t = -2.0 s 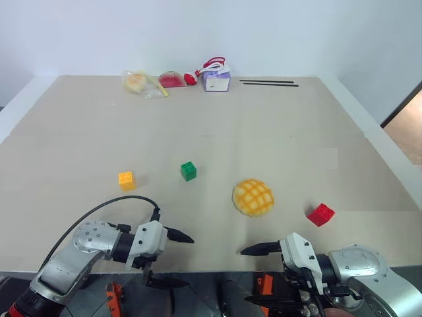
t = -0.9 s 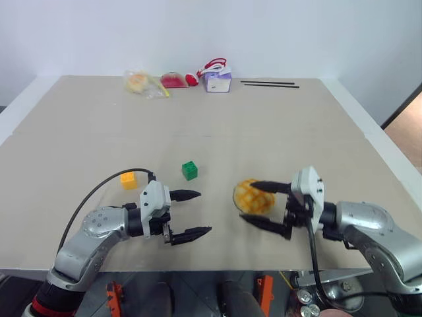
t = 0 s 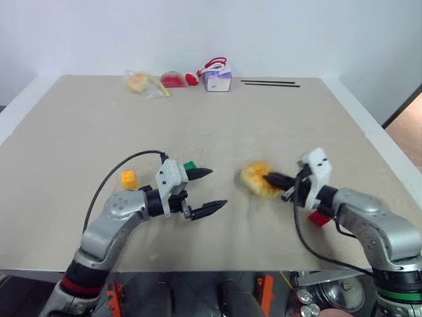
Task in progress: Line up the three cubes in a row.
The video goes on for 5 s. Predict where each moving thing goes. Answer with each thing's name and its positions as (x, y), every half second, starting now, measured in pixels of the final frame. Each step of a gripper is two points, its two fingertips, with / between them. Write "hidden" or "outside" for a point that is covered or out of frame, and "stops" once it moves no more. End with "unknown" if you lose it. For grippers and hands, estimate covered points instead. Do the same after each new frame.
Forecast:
round bread bun with grid pattern: (261, 180) (385, 177) (382, 188) (380, 187) (380, 187) (380, 187) (380, 187) (380, 187) (380, 187) hidden hidden
red cube: (321, 215) (321, 215) (321, 215) (321, 215) (321, 214) (320, 211) (308, 208) (280, 210) (262, 211) stops
left gripper: (213, 171)/(228, 201) (251, 147)/(270, 175) (255, 148)/(274, 176) (250, 159)/(266, 189) (251, 163)/(265, 196) (251, 162)/(265, 195) (241, 166)/(253, 200) (217, 176)/(224, 210) (200, 182)/(206, 215) (193, 171)/(203, 199) (186, 161)/(201, 183)
right gripper: (268, 174)/(262, 176) (378, 170)/(374, 173) (371, 165)/(365, 180) (349, 182)/(325, 191) (330, 201)/(313, 217) (326, 202)/(311, 216) (312, 201)/(302, 211) (279, 201)/(276, 217) (258, 198)/(257, 217) (251, 181)/(248, 204) (244, 165)/(239, 191)

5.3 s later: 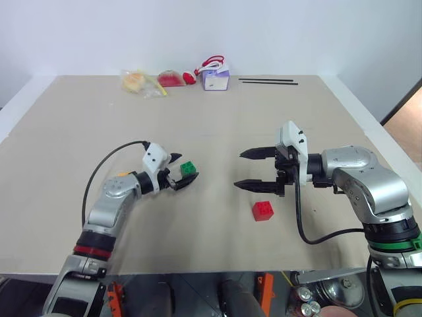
green cube: (189, 171) (189, 171) (199, 182) (213, 201) (222, 212) stops
yellow cube: (127, 181) (127, 181) (127, 181) (127, 181) (127, 181) (127, 181) (127, 181) hidden (127, 181) (127, 181) (145, 183)
left gripper: (182, 155)/(199, 173) (186, 160)/(199, 173) (197, 175)/(208, 186) (214, 193)/(222, 208) (224, 204)/(231, 221) (226, 203)/(233, 224) (222, 182)/(232, 209) (168, 150)/(197, 163) (115, 162)/(151, 160) (114, 173)/(144, 172) (141, 178)/(161, 181)
right gripper: (239, 155)/(233, 184) (239, 155)/(233, 184) (244, 162)/(238, 191) (252, 172)/(247, 203) (257, 179)/(253, 211) (259, 178)/(255, 211) (258, 174)/(255, 208) (248, 163)/(245, 198) (235, 155)/(232, 190) (233, 156)/(230, 191) (238, 162)/(236, 198)

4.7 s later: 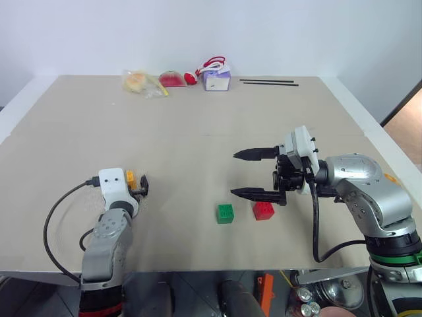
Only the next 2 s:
yellow cube: (127, 181) (157, 185) (179, 203) (183, 213) (181, 217)
left gripper: (117, 175)/(144, 174) (157, 179)/(173, 186) (191, 199)/(193, 213) (194, 209)/(194, 224) (193, 208)/(193, 229)
right gripper: (233, 156)/(230, 191) (241, 166)/(240, 202) (250, 178)/(250, 215) (253, 184)/(253, 222) (253, 184)/(253, 223)

